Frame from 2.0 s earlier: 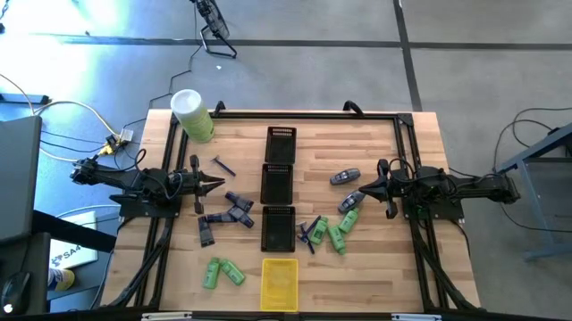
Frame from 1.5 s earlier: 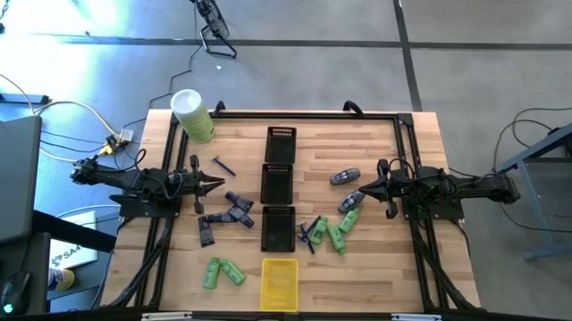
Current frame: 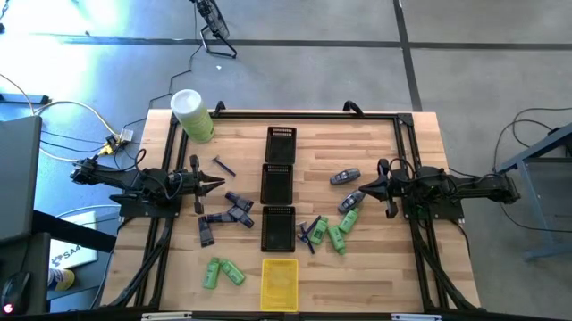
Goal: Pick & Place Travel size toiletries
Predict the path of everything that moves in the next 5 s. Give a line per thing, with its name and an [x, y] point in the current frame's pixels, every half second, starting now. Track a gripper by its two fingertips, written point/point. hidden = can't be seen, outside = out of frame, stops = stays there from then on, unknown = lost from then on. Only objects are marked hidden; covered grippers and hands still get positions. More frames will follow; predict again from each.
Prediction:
robot's right gripper: [359, 189]/[359, 189] [360, 189]/[359, 189] [361, 183]/[361, 183] [359, 180]/[359, 180] [357, 175]/[357, 175] [354, 171]/[354, 171] [352, 170]/[352, 170] [351, 170]/[351, 170] [346, 170]/[346, 170] [345, 171]/[346, 169] [340, 176]/[345, 159]

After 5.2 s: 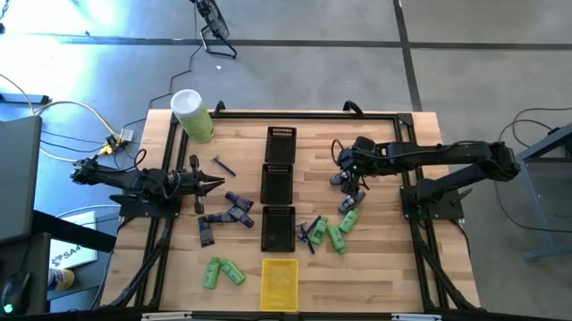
robot's right gripper: [339, 177]/[346, 159] [339, 178]/[347, 158] [346, 174]/[351, 157] [352, 181]/[354, 165] [347, 183]/[348, 166] [347, 185]/[348, 169] [346, 185]/[347, 169] [346, 185]/[347, 169] [346, 188]/[347, 173] [346, 184]/[347, 173] [345, 183]/[347, 173]

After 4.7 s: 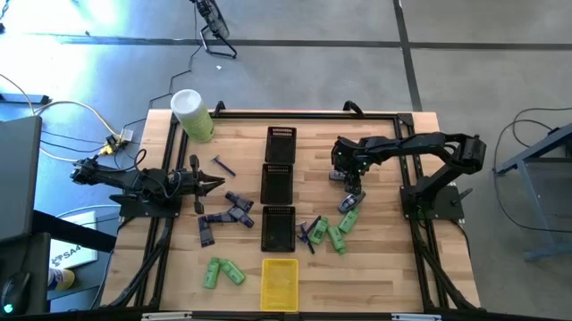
dark blue-grey bottle: [344, 177] [343, 177] [343, 176] [340, 171] [327, 152] [318, 137] [312, 133] [290, 140] [277, 142] [276, 144] [278, 147]
robot's right gripper: [346, 184]/[347, 173] [345, 183]/[346, 173] [345, 182]/[347, 172] [342, 178]/[344, 168] [328, 158]/[333, 148] [312, 142]/[319, 134] [306, 141]/[313, 133] [285, 148]/[291, 140] [270, 151]/[276, 142] [276, 152]/[283, 144] [276, 155]/[283, 147]

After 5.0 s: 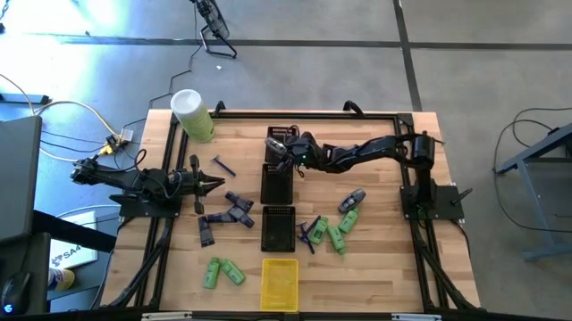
robot's left gripper: [225, 180]/[225, 182] [225, 180]/[225, 182] [225, 180]/[225, 182] [225, 180]/[225, 182] [225, 180]/[225, 182] [225, 180]/[225, 182] [225, 180]/[225, 182] [225, 179]/[225, 181] [224, 177]/[224, 178] [228, 177]/[229, 179] [235, 173]/[235, 174]
robot's right gripper: [276, 155]/[283, 147] [274, 154]/[281, 144] [278, 150]/[281, 145] [305, 157]/[305, 157] [323, 160]/[323, 160] [326, 163]/[326, 163] [332, 171]/[332, 171] [333, 173]/[333, 173] [325, 168]/[325, 168] [324, 166]/[324, 166] [323, 163]/[323, 163]

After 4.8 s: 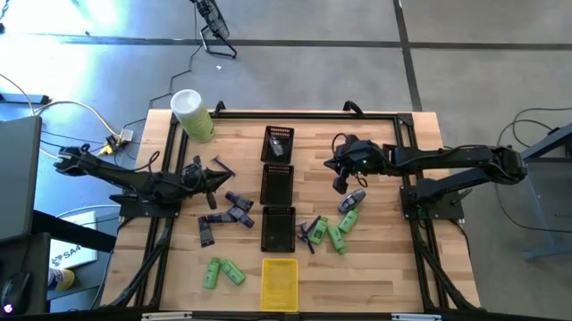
robot's left gripper: [232, 173]/[232, 174] [237, 172]/[238, 173] [248, 171]/[249, 172] [252, 156]/[253, 156] [260, 148]/[260, 148] [264, 142]/[265, 143] [264, 147]/[265, 148] [267, 154]/[268, 154] [263, 150]/[264, 150] [267, 145]/[267, 146] [265, 141]/[265, 142]

